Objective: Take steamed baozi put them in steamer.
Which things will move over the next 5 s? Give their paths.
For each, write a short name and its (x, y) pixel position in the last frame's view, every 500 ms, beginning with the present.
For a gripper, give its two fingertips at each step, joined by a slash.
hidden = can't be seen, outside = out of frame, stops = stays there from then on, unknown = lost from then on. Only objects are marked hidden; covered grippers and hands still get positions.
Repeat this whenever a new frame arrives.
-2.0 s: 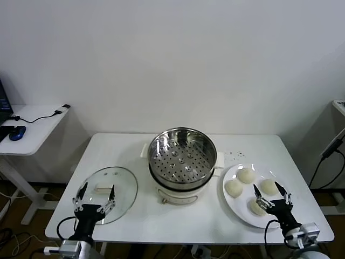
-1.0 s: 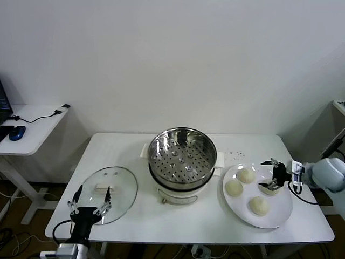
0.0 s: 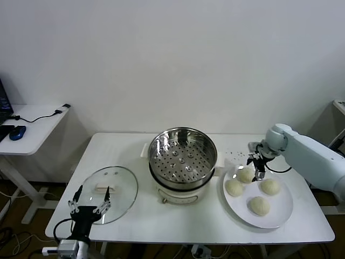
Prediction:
white steamed baozi: (246, 175) (246, 175) (244, 175) (231, 152) (218, 128) (192, 129) (184, 143) (183, 147) stops
robot's left gripper: (81, 186)/(107, 187) (81, 186)/(107, 187) (81, 187)/(107, 188) (83, 188)/(108, 189) (83, 192)/(108, 193) (81, 192)/(107, 194) (79, 192)/(105, 192) (78, 192)/(104, 192) (78, 192)/(104, 192) (79, 192)/(105, 192) (77, 195)/(104, 195)
robot's right gripper: (250, 165)/(254, 182) (248, 167)/(252, 184) (247, 169)/(251, 182) (243, 155)/(248, 167) (213, 119)/(224, 128) (181, 129)/(195, 132) (178, 143)/(190, 144) (175, 143)/(193, 145) (188, 123)/(207, 131) (233, 131)/(242, 149) (244, 170)/(248, 189)

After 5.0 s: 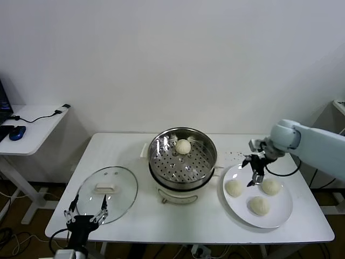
white steamed baozi: (234, 188) (234, 188) (234, 187) (226, 176) (209, 151) (192, 125) (177, 141) (165, 155) (164, 158) stops
robot's left gripper: (77, 195)/(104, 195) (77, 198)/(103, 198) (78, 198)/(104, 198) (78, 199)/(104, 198) (80, 198)/(106, 198) (81, 198)/(108, 199) (82, 196)/(108, 197) stops
robot's right gripper: (244, 170)/(248, 189) (237, 179)/(240, 197) (236, 182)/(238, 196) (238, 179)/(240, 190) (238, 138)/(239, 150) (195, 121)/(195, 133) (171, 139)/(171, 150) (168, 150)/(169, 161) (168, 145)/(169, 163) (196, 137)/(200, 155) (245, 163)/(252, 183)

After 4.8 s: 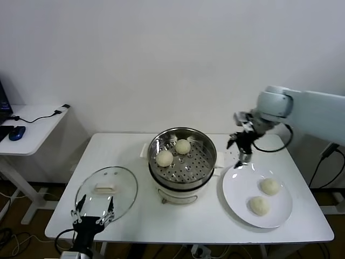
white steamed baozi: (259, 206) (259, 206) (259, 206) (259, 205) (257, 192) (243, 180) (216, 175) (188, 171) (183, 175) stops
robot's left gripper: (85, 196)/(111, 197) (82, 197)/(108, 198) (82, 201)/(108, 202) (83, 202)/(109, 203) (83, 202)/(109, 204) (82, 204)/(108, 206) (80, 205)/(106, 207) (77, 206)/(103, 207) (77, 208)/(103, 209) (78, 207)/(104, 208) (81, 203)/(107, 206)
robot's right gripper: (230, 149)/(236, 169) (257, 181)/(264, 202) (263, 193)/(270, 214) (260, 196)/(266, 215) (259, 197)/(263, 210) (242, 153)/(252, 163) (193, 136)/(207, 140) (177, 163)/(191, 163) (175, 178)/(191, 177) (174, 170)/(195, 170) (204, 133)/(222, 145)

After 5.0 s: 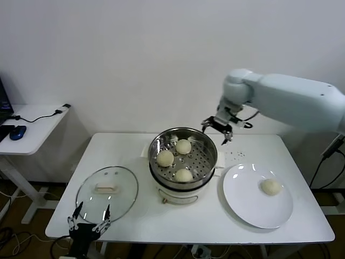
white steamed baozi: (270, 187) (270, 187) (270, 187) (270, 187) (269, 186) (266, 176) (235, 148) (206, 135) (197, 148) (197, 154) (198, 159)
robot's right gripper: (204, 133)/(222, 145) (259, 148)/(267, 166) (276, 172)/(282, 190) (273, 178)/(277, 196) (271, 181)/(274, 194) (271, 177)/(273, 188) (242, 136)/(244, 147) (206, 129)/(207, 140) (202, 147)/(204, 159) (201, 153)/(202, 166) (201, 147)/(202, 164)

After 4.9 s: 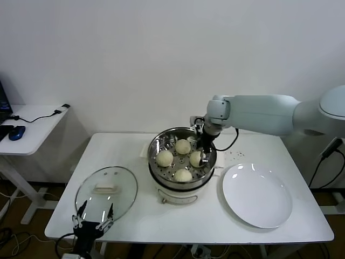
glass lid with white handle: (107, 195) (107, 195) (107, 195) (107, 195) (107, 195) (107, 195) (106, 195) (105, 194) (105, 193) (102, 180) (100, 167)
robot's left gripper: (86, 202)/(111, 204) (87, 198)/(112, 201) (86, 195)/(112, 198) (81, 191)/(107, 195) (77, 185)/(94, 197) (94, 185)/(99, 199) (101, 178)/(103, 191) (102, 171)/(104, 183) (102, 173)/(104, 178) (96, 171)/(96, 172) (79, 153)/(80, 155)
robot's right gripper: (200, 148)/(202, 165) (203, 136)/(204, 154) (202, 128)/(197, 146) (214, 119)/(201, 135) (242, 130)/(224, 138) (264, 151)/(245, 154) (273, 160)/(253, 161) (276, 163)/(256, 164) (275, 165)/(255, 166) (278, 165)/(258, 166) (280, 162)/(259, 163)

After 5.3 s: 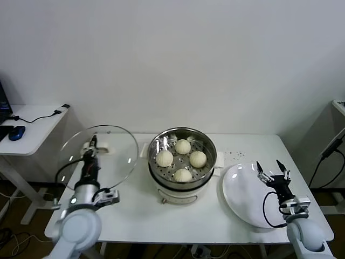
glass lid with white handle: (99, 159) (143, 149) (173, 151) (182, 152) (182, 153) stops
robot's left gripper: (88, 140)/(88, 142) (134, 126)/(135, 127) (171, 128)/(171, 130) (180, 130)/(180, 131) (180, 132)/(180, 134) (178, 134)/(178, 136) (178, 136)/(178, 137) (175, 132)/(175, 142) (164, 132)/(169, 149) (120, 143)/(137, 158) (90, 160)/(115, 164)
robot's right gripper: (278, 161)/(258, 162) (280, 161)/(260, 162) (280, 162)/(259, 162) (280, 163)/(260, 163) (280, 163)/(260, 163) (282, 163)/(261, 164) (282, 163)/(262, 164) (283, 163)/(263, 163) (285, 163)/(264, 163) (281, 162)/(260, 163) (276, 162)/(255, 163)

